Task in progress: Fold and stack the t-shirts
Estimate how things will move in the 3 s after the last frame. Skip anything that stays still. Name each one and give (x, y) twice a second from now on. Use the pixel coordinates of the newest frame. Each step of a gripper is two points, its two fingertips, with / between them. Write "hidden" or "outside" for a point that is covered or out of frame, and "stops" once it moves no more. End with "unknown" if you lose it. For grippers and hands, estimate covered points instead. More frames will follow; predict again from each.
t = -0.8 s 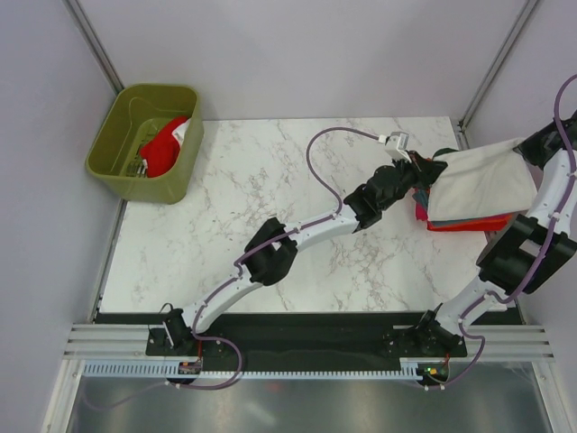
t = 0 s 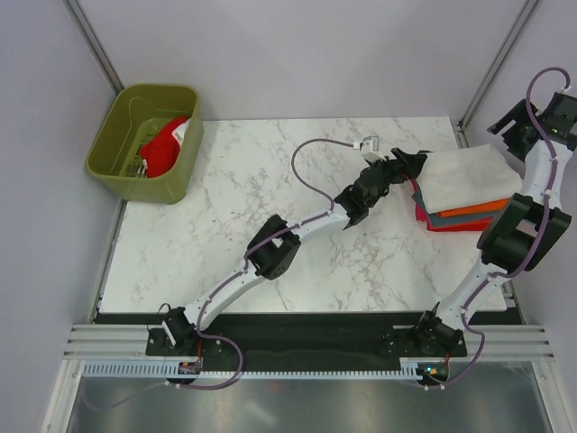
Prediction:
robot's left gripper: (405, 160)/(425, 156) (369, 136)/(393, 132) (330, 150)/(355, 147) (321, 171)/(346, 169) (276, 189)/(302, 187) (246, 235)/(272, 240) (235, 245)/(260, 250)
robot's right gripper: (493, 130)/(511, 148) (490, 132)/(495, 142) (482, 165)/(482, 165) (486, 154)/(486, 158) (398, 145)/(410, 152) (350, 215)/(379, 213) (358, 237)/(386, 238)

